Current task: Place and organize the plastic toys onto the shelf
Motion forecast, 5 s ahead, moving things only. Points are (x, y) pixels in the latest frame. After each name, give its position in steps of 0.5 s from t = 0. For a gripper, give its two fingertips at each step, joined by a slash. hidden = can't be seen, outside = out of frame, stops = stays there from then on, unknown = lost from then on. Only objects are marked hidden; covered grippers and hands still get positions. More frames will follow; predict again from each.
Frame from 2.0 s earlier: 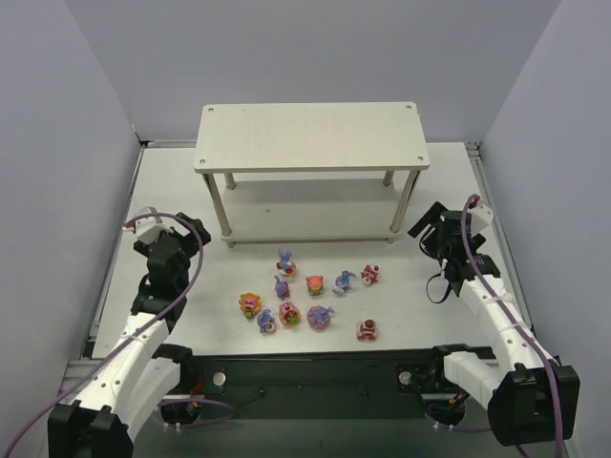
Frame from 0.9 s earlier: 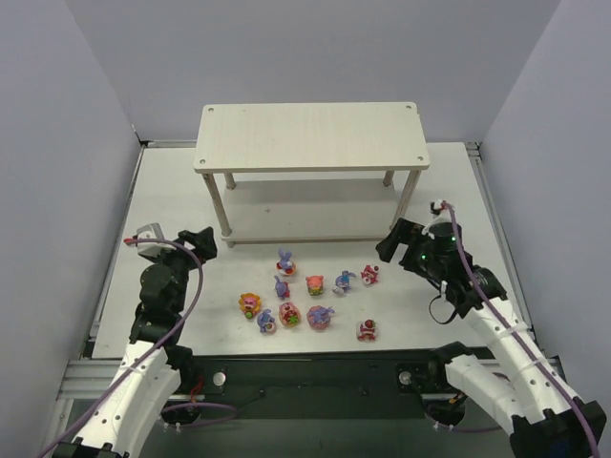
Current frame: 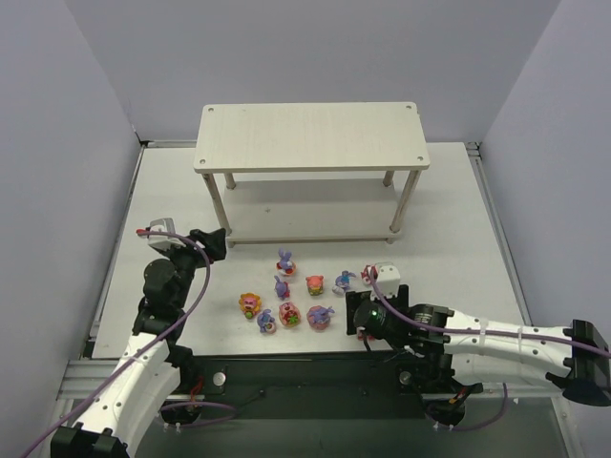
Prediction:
robot's right gripper: (348, 317)/(380, 312) (354, 322)/(380, 321) (348, 332)/(380, 329) (353, 332)/(380, 330) (358, 331)/(375, 331) (361, 290)/(379, 290) (366, 252)/(383, 251) (347, 234)/(363, 231) (348, 228)/(364, 225) (348, 226)/(364, 224) (353, 226)/(369, 225)

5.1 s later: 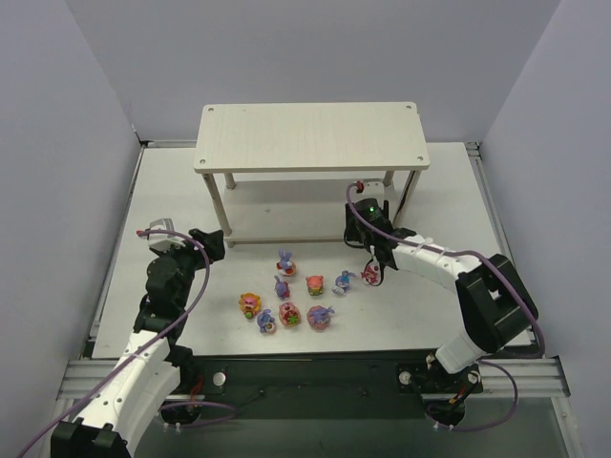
robot's right gripper: (354, 225)/(369, 224) (357, 223)/(373, 222) (358, 221)/(378, 221) (353, 224)/(379, 224) (340, 233)/(369, 231) (342, 269)/(370, 262) (336, 296)/(365, 289) (368, 275)/(394, 284) (359, 272)/(384, 281) (359, 269)/(379, 277) (362, 270)/(378, 277)

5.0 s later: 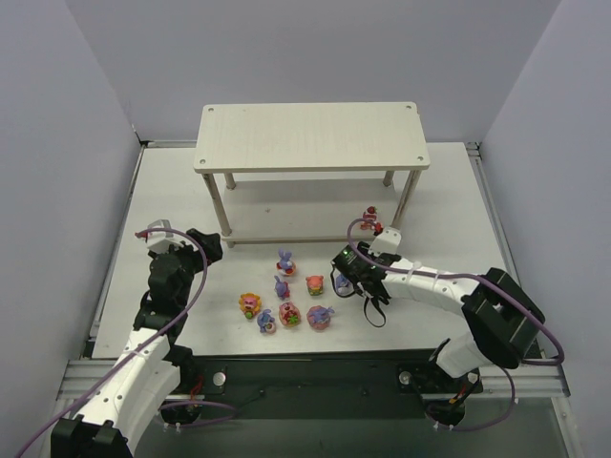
robot's right gripper: (362, 270)/(378, 277) (362, 268)/(375, 273) (364, 268)/(375, 272) (366, 246)/(377, 250) (344, 225)/(357, 226) (337, 222)/(349, 221) (334, 224)/(345, 223) (334, 217)/(345, 217) (333, 216)/(345, 216) (332, 216)/(348, 216) (327, 222)/(354, 220)

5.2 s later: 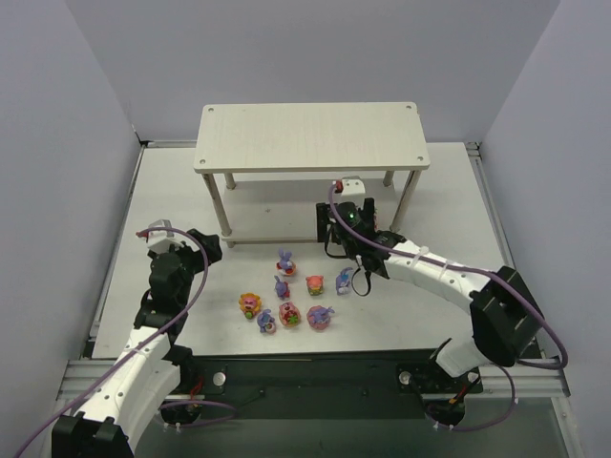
round pink strawberry bear toy: (289, 314) hidden hidden hidden hidden hidden (321, 260) hidden hidden hidden hidden
robot's left gripper: (190, 247)/(216, 235) (201, 249)/(227, 239) (203, 250)/(227, 239) (203, 250)/(227, 239) (203, 250)/(228, 239) (201, 249)/(226, 238) stops
robot's right gripper: (323, 223)/(351, 220) (308, 256)/(335, 247) (287, 308)/(309, 293) (280, 321)/(298, 309) (284, 318)/(292, 313) (289, 312)/(296, 307) (304, 289)/(313, 285) (311, 245)/(320, 243) (307, 230)/(316, 228) (305, 226)/(314, 225) (306, 224)/(314, 223)

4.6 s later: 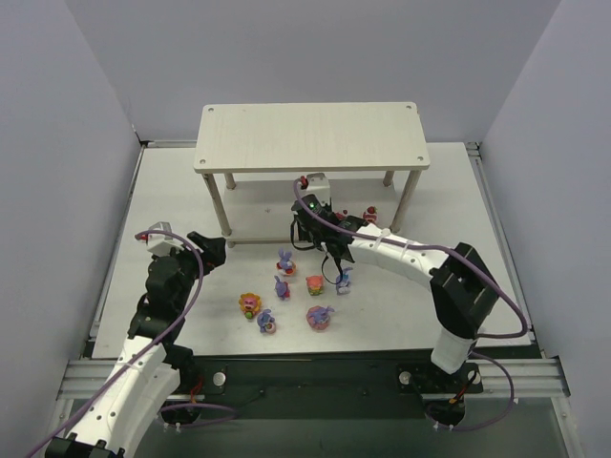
robot's right gripper: (304, 224)/(313, 223) (305, 223)/(314, 222) (305, 219)/(313, 219) (299, 221)/(321, 219) (297, 219)/(320, 216) (294, 235)/(318, 229) (299, 258)/(322, 249) (304, 277)/(327, 269) (305, 281)/(327, 275) (305, 287)/(327, 281) (305, 286)/(326, 280)

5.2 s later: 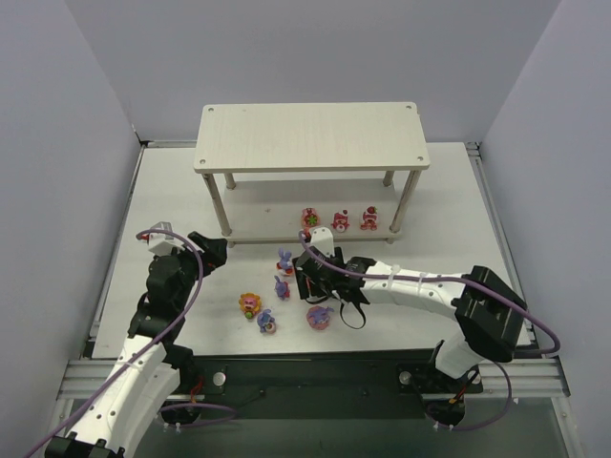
robot's right gripper: (303, 286)/(324, 281) (306, 289)/(322, 285) (310, 281)/(322, 279) (289, 239)/(301, 236) (277, 232)/(289, 229) (274, 225)/(285, 223) (273, 228)/(284, 225) (274, 223)/(285, 222) stops

